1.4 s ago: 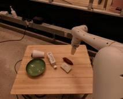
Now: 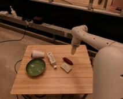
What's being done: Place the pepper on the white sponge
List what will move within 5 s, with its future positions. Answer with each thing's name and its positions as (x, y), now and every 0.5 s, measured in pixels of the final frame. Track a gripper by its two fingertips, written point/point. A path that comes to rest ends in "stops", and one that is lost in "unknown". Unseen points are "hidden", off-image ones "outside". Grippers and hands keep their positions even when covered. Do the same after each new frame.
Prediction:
robot's right gripper: (73, 55)/(74, 47) (73, 55)/(74, 48) (73, 55)/(74, 47) (72, 57)/(71, 49) (71, 58)/(70, 50) (69, 59)/(66, 51) (68, 61)/(65, 53) (67, 63)/(65, 56) (68, 63)/(66, 56) (69, 64)/(67, 57) (70, 66)/(68, 59)

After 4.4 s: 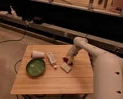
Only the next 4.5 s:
dark red pepper: (68, 61) (67, 61) (67, 62) (66, 62) (66, 60) (64, 61) (63, 65) (62, 66) (63, 67) (64, 68)
white sponge: (66, 68) (66, 67) (66, 67) (65, 67) (64, 70) stops
robot's right gripper: (69, 64)/(67, 57) (70, 66)/(68, 59) (69, 66)/(68, 60) (69, 64)/(68, 61) (69, 62)/(68, 59) (67, 63)/(66, 59) (65, 67)/(64, 63) (65, 69)/(63, 65) (67, 72)/(63, 66) (70, 73)/(64, 64)

